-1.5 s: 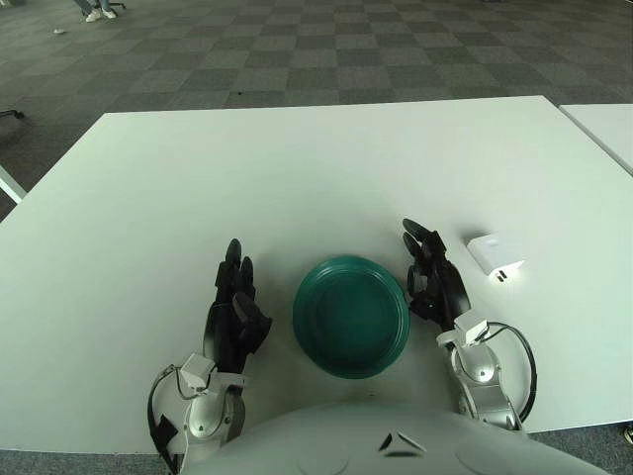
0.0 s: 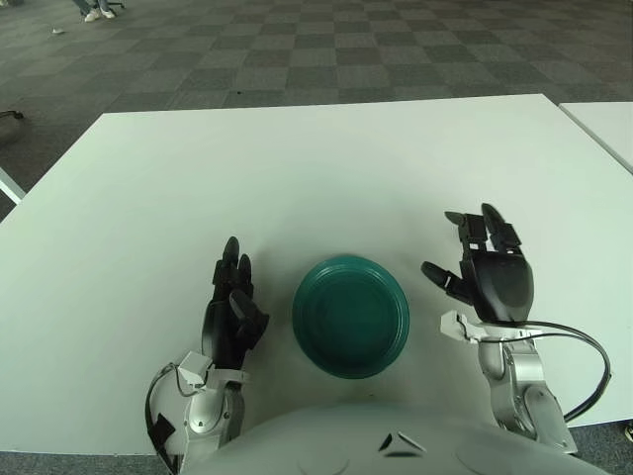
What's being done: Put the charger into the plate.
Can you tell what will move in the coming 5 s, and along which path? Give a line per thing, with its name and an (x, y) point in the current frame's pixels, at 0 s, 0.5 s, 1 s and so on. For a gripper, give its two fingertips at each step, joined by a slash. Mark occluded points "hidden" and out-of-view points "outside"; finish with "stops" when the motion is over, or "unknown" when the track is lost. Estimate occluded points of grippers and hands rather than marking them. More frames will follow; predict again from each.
left gripper: (234, 292)/(233, 237) (228, 291)/(229, 235) (222, 290)/(225, 234) (218, 290)/(222, 234) (215, 289)/(219, 233) (212, 288)/(217, 232) (211, 289)/(217, 233) (210, 291)/(216, 234) (207, 291)/(214, 235) (204, 291)/(210, 236) (201, 291)/(208, 237)
right gripper: (422, 264)/(445, 213) (434, 254)/(463, 206) (446, 243)/(480, 199) (453, 238)/(492, 196) (454, 238)/(493, 199) (453, 237)/(491, 202) (452, 238)/(489, 204) (451, 239)/(486, 207) (451, 243)/(487, 211) (453, 249)/(488, 216) (455, 255)/(490, 221)

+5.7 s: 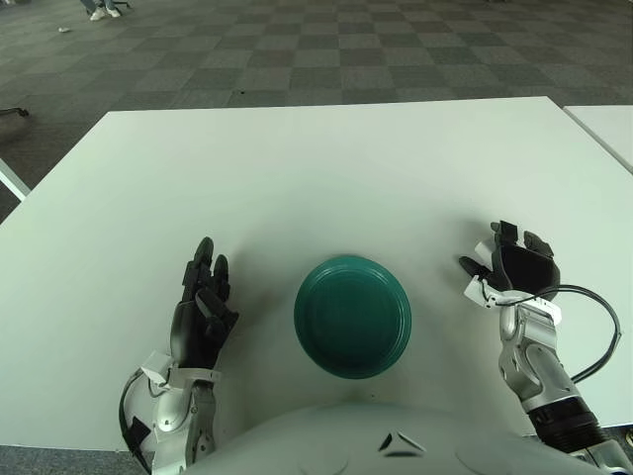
white charger: (501, 262) (502, 260) (504, 255) (507, 251) (511, 248) (514, 245) (515, 245) (512, 252) (504, 260) (494, 263) (489, 261)
right gripper: (459, 258)/(493, 224) (460, 257)/(493, 223) (462, 249)/(496, 217) (467, 242)/(495, 219) (472, 235)/(494, 224) (477, 229)/(493, 228) (479, 229)/(494, 228) (474, 238)/(488, 234) (465, 249)/(479, 243) (451, 256)/(466, 247) (445, 254)/(459, 244)

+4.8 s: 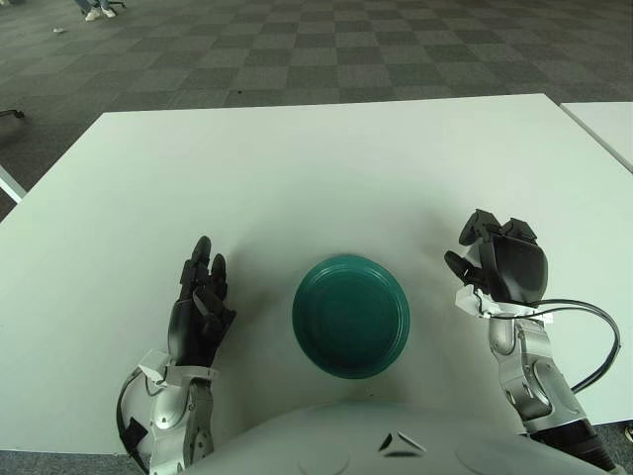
white charger: (491, 260) (484, 260) (466, 257) (430, 257) (396, 266) (387, 278) (379, 290) (376, 295) (366, 299) (353, 302) (354, 301)
left gripper: (198, 289)/(205, 236) (197, 289)/(205, 235) (197, 288)/(205, 235) (199, 288)/(206, 234) (206, 288)/(212, 234) (218, 289)/(221, 235) (229, 291)/(231, 235) (239, 289)/(239, 235) (242, 289)/(241, 234) stops
right gripper: (446, 253)/(461, 242) (441, 254)/(454, 243) (422, 255)/(435, 240) (388, 265)/(399, 244) (361, 285)/(365, 259) (356, 302)/(358, 275) (351, 320)/(350, 291) (352, 328)/(347, 298) (350, 328)/(331, 282) (347, 328)/(312, 261) (349, 329)/(307, 256)

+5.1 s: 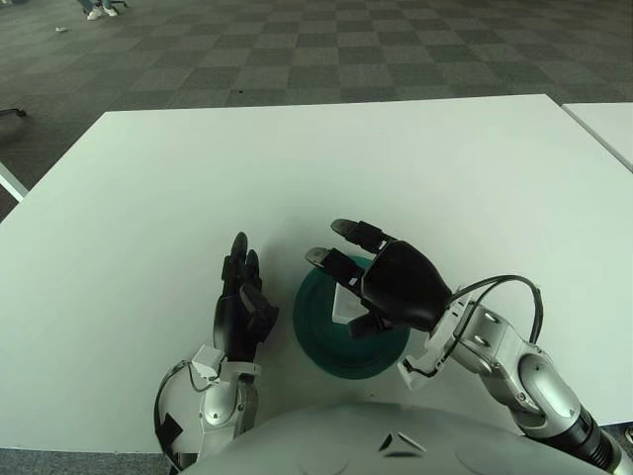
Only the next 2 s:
right gripper: (349, 330)/(307, 255) (382, 269)/(361, 197) (424, 244)/(417, 187) (437, 259)/(426, 208) (430, 272)/(419, 222)

